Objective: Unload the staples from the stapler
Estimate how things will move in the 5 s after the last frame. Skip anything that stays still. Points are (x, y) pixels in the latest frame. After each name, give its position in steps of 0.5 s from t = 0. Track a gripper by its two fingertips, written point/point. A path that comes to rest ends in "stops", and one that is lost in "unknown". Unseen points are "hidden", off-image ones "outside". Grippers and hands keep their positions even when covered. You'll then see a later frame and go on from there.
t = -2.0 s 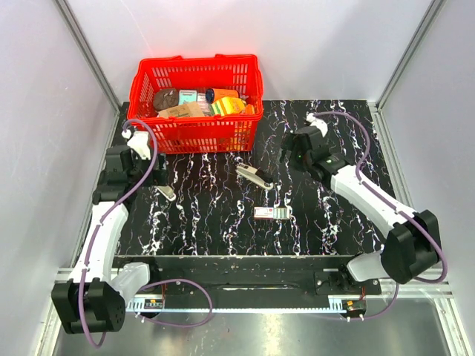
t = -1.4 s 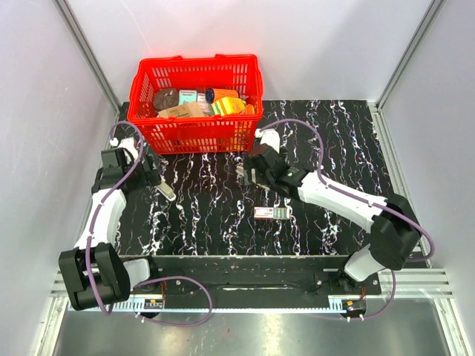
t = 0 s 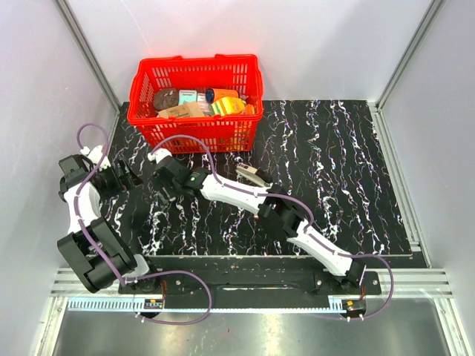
small beige stapler: (164, 188) (164, 188) (164, 188) (182, 194) (193, 193) (191, 187) (190, 181) (189, 177) (190, 179) (195, 188) (197, 197)
left gripper: (142, 182)/(129, 188) (142, 183)/(129, 191) (142, 185)/(129, 193) (160, 185)/(146, 192) (174, 185)/(159, 193) (179, 186)/(169, 197) (184, 188)/(180, 201) (186, 188)/(183, 201) (187, 185)/(180, 196) (193, 186)/(187, 193) (197, 193)/(193, 200)
right gripper: (157, 192)/(168, 203) (157, 190)/(167, 200) (158, 189)/(168, 199) (177, 195)/(187, 203) (190, 196)/(199, 203) (192, 191)/(200, 199) (194, 185)/(201, 194) (194, 185)/(201, 194) (193, 191)/(199, 199) (198, 200)/(206, 208) (204, 207)/(211, 217)

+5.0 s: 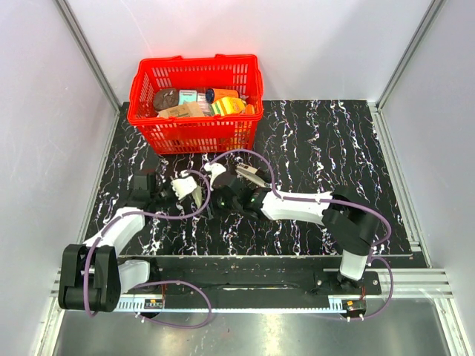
small beige stapler: (197, 197) (196, 192) (195, 187) (208, 204) (205, 208) (199, 204) stops
left gripper: (197, 193)/(193, 200) (197, 193)/(193, 201) (196, 193)/(192, 202) (173, 174)/(152, 186) (175, 177)/(155, 192) (173, 175)/(155, 190) (172, 176)/(156, 190) (191, 174)/(173, 188) (196, 169)/(180, 180) stops
right gripper: (204, 207)/(211, 217) (202, 205)/(208, 215) (200, 202)/(206, 212) (208, 214)/(218, 221) (201, 216)/(214, 216) (194, 221)/(210, 216) (193, 217)/(209, 210) (232, 185)/(248, 187) (249, 176)/(265, 182) (252, 177)/(264, 183) (254, 179)/(263, 186)

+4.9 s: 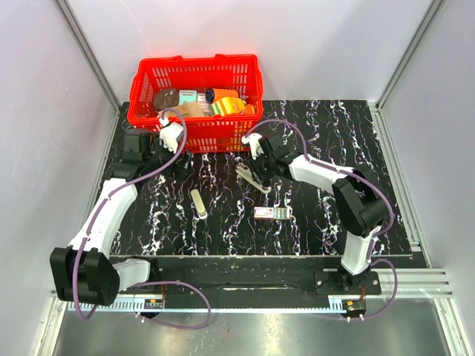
black and beige stapler: (254, 178) (256, 183) (249, 170) (246, 170) (242, 168) (245, 168) (249, 169) (254, 179) (256, 193) (261, 182) (265, 165)
left gripper: (194, 171)/(179, 182) (204, 178)/(192, 190) (225, 187)/(210, 197) (238, 195)/(223, 203) (242, 194)/(226, 202) (240, 185)/(229, 194) (239, 176)/(233, 185) (245, 172)/(241, 180) (249, 183)/(246, 192) (254, 180)/(249, 190) (260, 173)/(253, 185)
right gripper: (254, 177)/(263, 184) (257, 184)/(265, 193) (252, 176)/(257, 186) (248, 176)/(252, 187) (244, 176)/(249, 188) (247, 181)/(254, 193) (251, 187)/(259, 199) (253, 202)/(262, 212) (258, 215)/(268, 224) (262, 206)/(270, 215) (265, 192)/(272, 201)

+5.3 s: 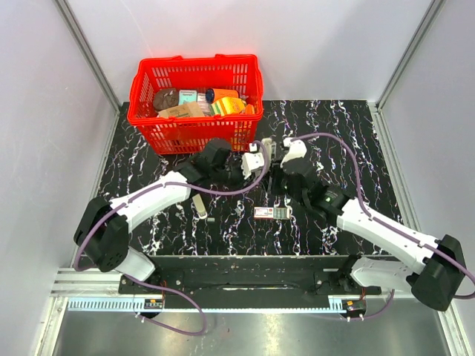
black and beige stapler: (268, 156) hidden hidden (274, 167) stops
left gripper: (263, 170)/(255, 182) (245, 182)/(236, 194) (228, 192)/(220, 203) (224, 192)/(215, 203) (221, 190)/(212, 200) (224, 200)/(212, 210) (227, 215)/(211, 223) stops
right gripper: (267, 184)/(273, 194) (271, 166)/(278, 173) (270, 161)/(279, 165) (268, 170)/(281, 171) (265, 172)/(283, 171) (274, 179)/(288, 181) (282, 190)/(292, 193) (283, 193)/(293, 197) (284, 192)/(294, 195) stops

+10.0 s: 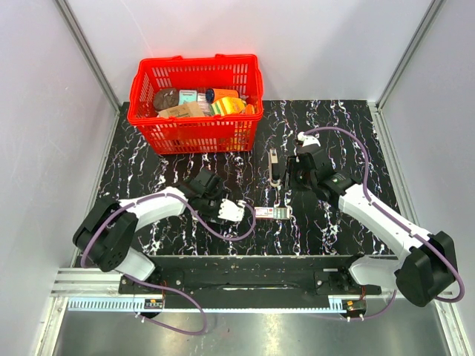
left gripper: (221, 219)/(213, 222) (225, 220)/(218, 223) (228, 220)/(221, 223) (230, 218)/(224, 221) (231, 217)/(226, 220) (232, 217)/(227, 219) (232, 218)/(229, 220) (232, 219)/(230, 220) (234, 214)/(232, 216) (240, 187)/(238, 188) (235, 140)/(233, 142)
right gripper: (286, 188)/(298, 191) (286, 188)/(298, 191) (287, 187)/(298, 191) (288, 187)/(298, 191) (289, 187)/(299, 190) (289, 186)/(299, 190) (290, 186)/(300, 190) (291, 186)/(300, 190) (292, 186)/(301, 190) (289, 179)/(299, 185) (277, 161)/(292, 176)

